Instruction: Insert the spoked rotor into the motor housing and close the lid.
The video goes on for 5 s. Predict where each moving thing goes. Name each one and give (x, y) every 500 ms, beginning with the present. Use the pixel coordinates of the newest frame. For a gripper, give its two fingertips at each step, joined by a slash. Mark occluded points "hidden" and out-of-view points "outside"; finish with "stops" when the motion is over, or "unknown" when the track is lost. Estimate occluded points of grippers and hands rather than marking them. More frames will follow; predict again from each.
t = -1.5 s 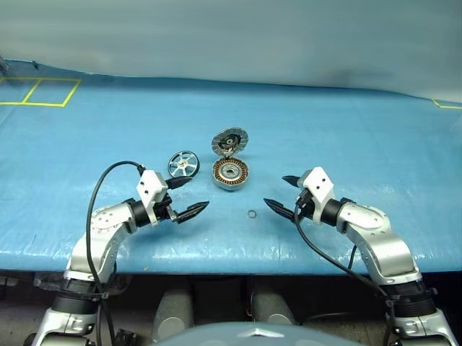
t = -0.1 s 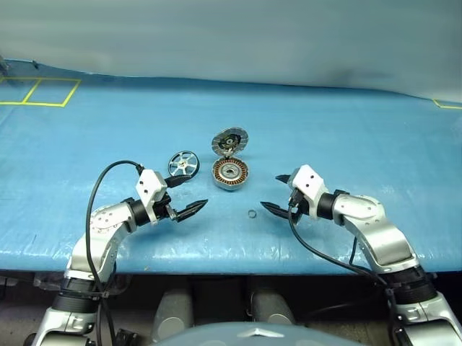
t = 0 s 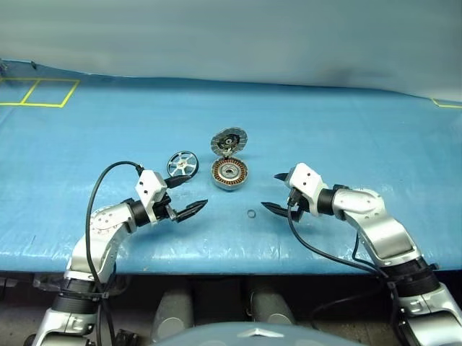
motor housing with copper coils: (230, 174) (230, 174) (231, 175) (227, 180) (216, 191) (212, 196) stops
round metal motor lid: (229, 141) (229, 142) (230, 142) (228, 147) (214, 159) (206, 163) stops
small metal ring: (252, 214) (252, 214) (252, 214) (251, 214) (250, 214) hidden hidden hidden (252, 212) (242, 197) (218, 193)
left gripper: (192, 177)/(208, 200) (189, 180)/(205, 203) (185, 184)/(203, 206) (181, 185)/(200, 207) (178, 185)/(197, 206) (178, 184)/(196, 207) (182, 184)/(200, 207) (188, 186)/(204, 210) (193, 187)/(207, 213) (191, 187)/(207, 214) (188, 187)/(205, 212)
right gripper: (274, 176)/(261, 203) (257, 170)/(248, 196) (241, 164)/(235, 189) (232, 167)/(226, 193) (225, 178)/(216, 207) (222, 181)/(215, 212) (229, 183)/(225, 211) (240, 194)/(235, 213) (251, 205)/(246, 214) (242, 193)/(237, 200) (221, 188)/(217, 197)

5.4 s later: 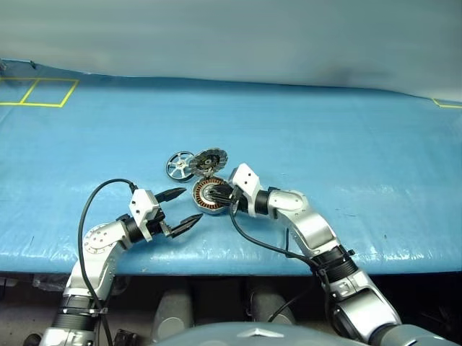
left gripper: (186, 189)/(203, 213) (186, 190)/(202, 214) (184, 189)/(201, 213) (184, 189)/(201, 213) (183, 189)/(200, 214) (183, 190)/(200, 214) (182, 190)/(199, 215) (181, 189)/(198, 213) (174, 182)/(192, 204) (169, 168)/(182, 184) (172, 158)/(183, 172)
right gripper: (212, 187)/(209, 195) (212, 187)/(208, 194) (214, 183)/(206, 200) (210, 187)/(206, 193) (207, 188)/(205, 191) (207, 188)/(205, 191) (207, 188)/(206, 190) (208, 187)/(207, 190) (213, 184)/(212, 187) (231, 193)/(230, 196) (236, 198)/(235, 200)

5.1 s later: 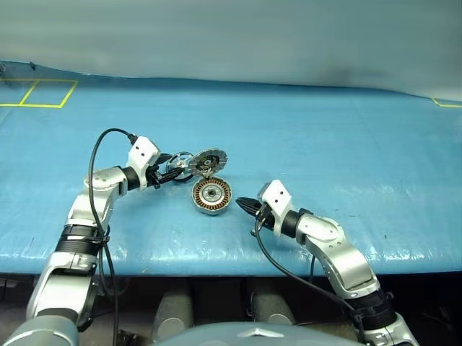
spoked rotor: (181, 167) (182, 167) (184, 167) (176, 172) (168, 183) (180, 190) (195, 188) (209, 187) stops
left gripper: (173, 156)/(184, 169) (178, 156)/(189, 169) (181, 159)/(189, 169) (172, 165)/(179, 175) (163, 177)/(169, 187) (175, 182)/(179, 194) (189, 180)/(192, 193) (204, 178)/(205, 192) (205, 178)/(206, 192) (204, 172)/(206, 201) (201, 170)/(203, 200)
right gripper: (237, 198)/(235, 200) (238, 197)/(237, 200) (238, 197)/(238, 199) (241, 196)/(240, 199) (246, 197)/(245, 199) (248, 201)/(247, 203) (246, 208)/(246, 210) (245, 216)/(244, 218) stops

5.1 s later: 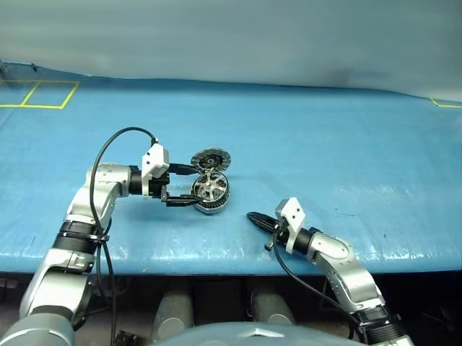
left gripper: (201, 170)/(203, 200) (192, 187)/(200, 216) (191, 187)/(201, 214) (189, 188)/(201, 214) (188, 189)/(201, 215) (187, 189)/(201, 215) (186, 189)/(200, 215) (184, 190)/(198, 215) (182, 192)/(197, 216) stops
right gripper: (248, 213)/(247, 216) (250, 184)/(248, 186) (237, 180)/(233, 185) (222, 179)/(217, 187) (214, 179)/(207, 189) (215, 179)/(207, 189) (216, 178)/(210, 188) (234, 174)/(231, 181) (249, 159)/(247, 162) (225, 139)/(224, 142) (204, 147)/(203, 150)

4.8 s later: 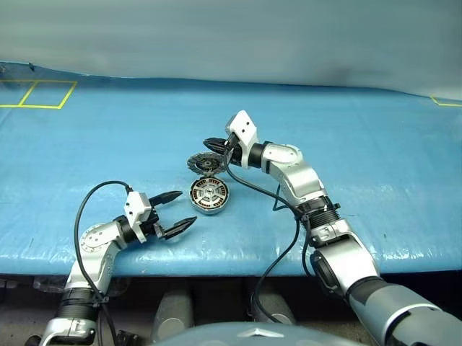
round metal motor lid: (207, 164) (208, 171) (208, 183) (209, 191) stops
left gripper: (183, 192)/(197, 217) (180, 195)/(195, 220) (178, 195)/(193, 219) (176, 194)/(191, 219) (177, 194)/(192, 218) (181, 193)/(196, 217) (179, 187)/(195, 209) (177, 182)/(194, 201) (177, 184)/(194, 203) stops
right gripper: (204, 140)/(203, 143) (204, 159)/(204, 161) (208, 177)/(207, 180) (210, 189)/(208, 191) (209, 189)/(208, 191) (208, 189)/(206, 191) (206, 190)/(205, 193) (204, 192)/(203, 195) (201, 190)/(199, 192) (211, 180)/(199, 196) (211, 180)/(199, 197)

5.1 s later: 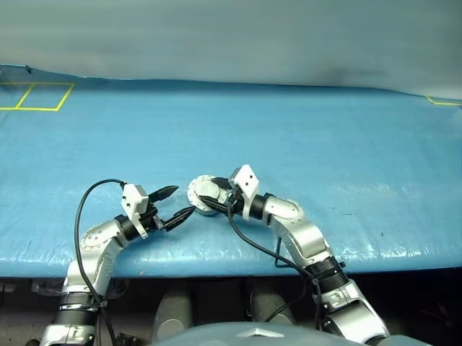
left gripper: (179, 187)/(196, 206) (179, 187)/(196, 208) (178, 187)/(196, 208) (178, 187)/(196, 208) (183, 189)/(192, 198) (190, 190)/(191, 192) (190, 191)/(191, 193) stops
right gripper: (211, 180)/(199, 197) (212, 180)/(196, 203) (210, 180)/(198, 200) (207, 180)/(195, 200) (206, 180)/(194, 200) (208, 180)/(196, 200) (209, 180)/(196, 202) (218, 183)/(207, 201) (228, 187)/(223, 195) (228, 192)/(226, 194) (220, 192)/(219, 194)

